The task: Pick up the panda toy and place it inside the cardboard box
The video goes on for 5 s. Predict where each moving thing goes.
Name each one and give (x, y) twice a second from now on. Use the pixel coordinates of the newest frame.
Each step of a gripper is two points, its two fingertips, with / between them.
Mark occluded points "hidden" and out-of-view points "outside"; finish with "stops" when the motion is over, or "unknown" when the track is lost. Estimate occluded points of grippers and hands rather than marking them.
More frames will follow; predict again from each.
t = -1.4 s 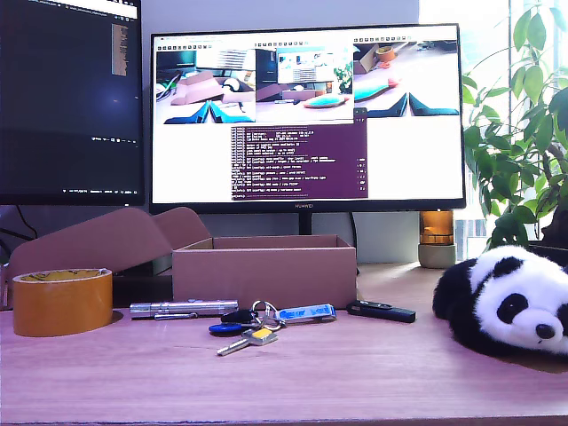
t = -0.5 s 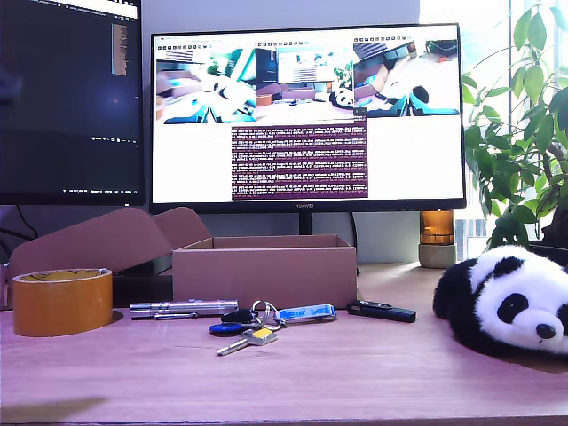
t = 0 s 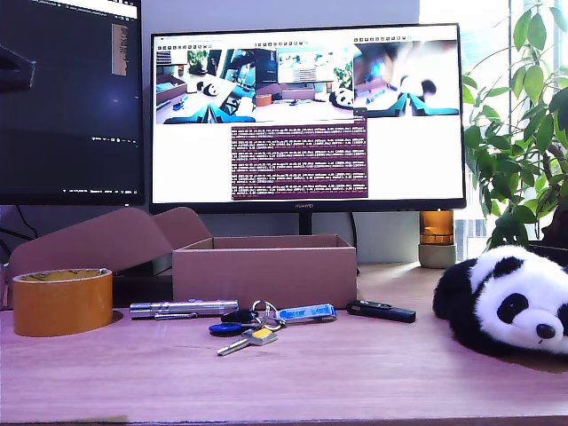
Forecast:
black and white plush panda: (509, 303) (509, 303) (509, 303) (509, 303) (509, 303) (508, 302) (503, 283) (467, 209) (384, 182) (311, 163) (281, 172)
right black gripper: outside outside outside (477, 279)/(566, 282) (473, 291)/(566, 297) (481, 294)/(566, 301) (493, 267)/(547, 272) (456, 185)/(497, 190) (378, 162)/(409, 167) (310, 148)/(335, 154) (281, 165)/(305, 168)
left black gripper: (34, 73)/(31, 77) (33, 81)/(30, 85) (31, 89)/(29, 93) (30, 98)/(27, 101) (30, 100)/(27, 104) (29, 101)/(27, 105) (29, 102)/(27, 105) (28, 105)/(25, 108) (21, 104)/(18, 107) (13, 104)/(10, 107) (6, 105)/(4, 107)

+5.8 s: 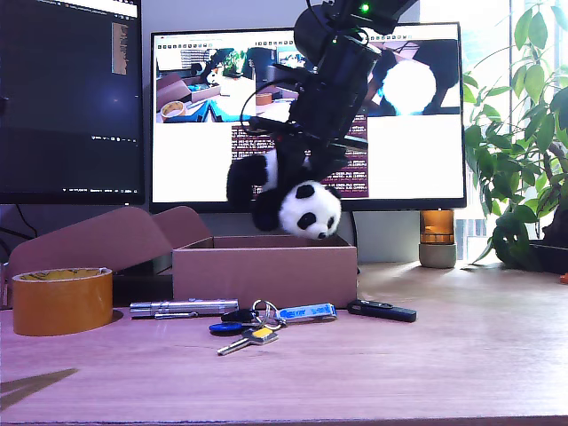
black and white plush panda: (284, 193) (278, 214) (272, 231) (263, 245) (254, 258) stops
right black gripper: (283, 193)/(304, 192) (275, 219)/(294, 216) (269, 234)/(289, 230) (263, 234)/(290, 231) (264, 237)/(291, 236) (273, 213)/(285, 213) (279, 171)/(283, 171) (289, 137)/(293, 137) (338, 139)/(343, 139) (459, 188)/(462, 189) outside

